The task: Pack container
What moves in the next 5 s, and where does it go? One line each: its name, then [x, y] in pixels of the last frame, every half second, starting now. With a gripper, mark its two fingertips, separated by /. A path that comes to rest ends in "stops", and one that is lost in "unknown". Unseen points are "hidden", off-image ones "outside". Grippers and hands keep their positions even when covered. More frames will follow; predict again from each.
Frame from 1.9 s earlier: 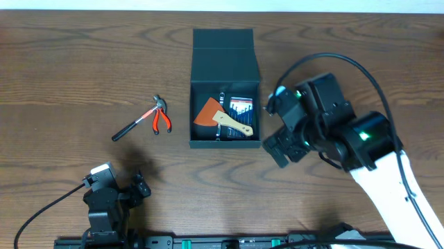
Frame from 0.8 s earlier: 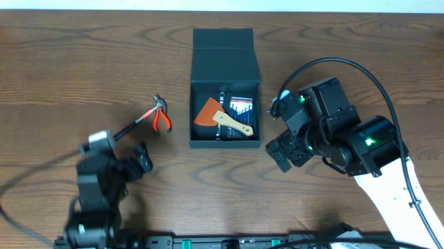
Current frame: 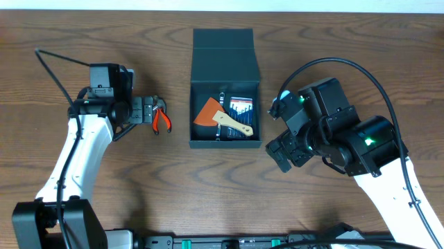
small hammer with black grip: [139, 119] [139, 119] [139, 119] [141, 120] [142, 122] [141, 121] [143, 122] [143, 117] [156, 102] [184, 101] [193, 106]
left gripper: [143, 102]/[150, 120] [141, 109]/[149, 126] [141, 109]/[150, 124] [143, 111]/[151, 122] [145, 113]/[150, 119] [145, 112]/[150, 117] [146, 112]/[150, 116] [145, 108]/[150, 112] [154, 96]/[160, 98] [180, 96]/[187, 98] [189, 102]/[196, 104]

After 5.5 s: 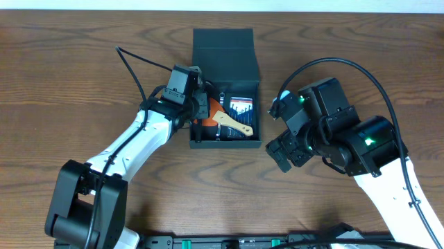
small hammer with black grip: [201, 111] [211, 111] [220, 111] [226, 117] [227, 119] [225, 127] [226, 119] stops
left gripper: [198, 108]/[205, 109] [204, 110]/[210, 114] [211, 113]/[215, 118] [214, 114]/[214, 121] [214, 116]/[214, 122] [214, 116]/[215, 138] [205, 97]/[201, 116] [151, 86]/[152, 107] [148, 86]/[157, 104] [158, 103]/[171, 113] [163, 114]/[180, 120]

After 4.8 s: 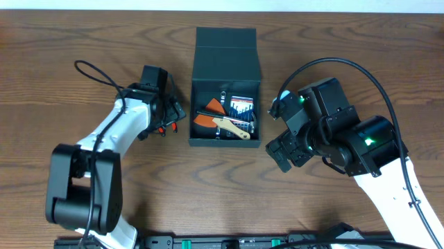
left gripper: [164, 113]/[180, 119] [162, 116]/[179, 121] [161, 119]/[179, 123] [160, 122]/[178, 124] [161, 123]/[174, 124] [161, 123]/[173, 124] [161, 121]/[172, 123] [161, 117]/[170, 119] [160, 112]/[169, 115] [168, 110]/[177, 114] [190, 112]/[199, 117]

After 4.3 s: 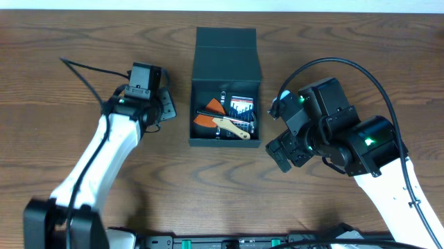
small hammer with black grip: [226, 119] [228, 115] [230, 110] stops
dark box with hinged lid: [225, 87] [225, 87] [225, 87] [225, 87] [225, 87] [225, 87] [225, 87] [225, 87] [225, 84] [225, 80] [225, 75]
left gripper: [160, 109]/[169, 112] [182, 111]/[191, 116] [204, 113]/[213, 120] [195, 111]/[201, 125] [170, 99]/[176, 114] [157, 86]/[164, 102] [167, 79]/[172, 91] [177, 61]/[179, 69] [182, 50]/[183, 56] [186, 50]/[186, 55] [189, 50]/[189, 54]
right gripper: [268, 147]/[286, 171] [268, 147]/[286, 171] [268, 147]/[286, 171] [268, 147]/[286, 171] [268, 147]/[286, 171] [266, 145]/[284, 168] [263, 118]/[276, 138] [270, 79]/[274, 90] [271, 63]/[272, 68] [265, 60]/[265, 64] [258, 57]/[258, 61]

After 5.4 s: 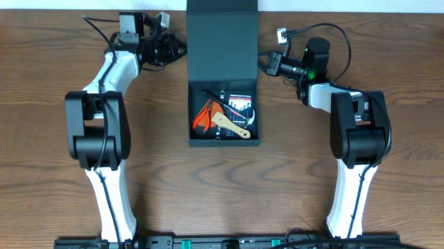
dark box with hinged lid: [223, 72] [221, 71] [221, 95] [222, 122] [222, 117] stops
left gripper: [188, 46]/[188, 50] [185, 32]/[185, 39] [179, 48]/[179, 53] [173, 57]/[173, 59] [163, 63]/[163, 66] [142, 111]/[140, 139] [155, 159]/[161, 162] [157, 169]/[165, 167] [122, 160]/[158, 164] [107, 159]/[154, 158] [105, 160]/[153, 155]
right gripper: [254, 54]/[254, 58] [250, 50]/[250, 55] [239, 53]/[239, 56] [249, 52]/[249, 55] [276, 48]/[278, 52] [278, 79]/[280, 105] [251, 152]/[264, 182] [248, 175]/[262, 202] stops

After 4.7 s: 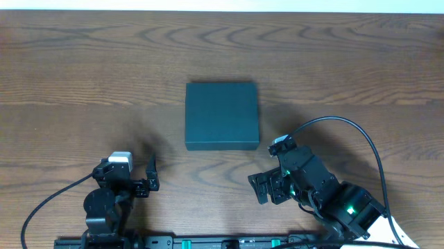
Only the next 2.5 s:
right gripper: [248, 176]/[262, 203] [248, 176]/[262, 203] [252, 179]/[267, 206] [259, 186]/[282, 192] [262, 192]/[293, 163] [260, 193]/[290, 163]

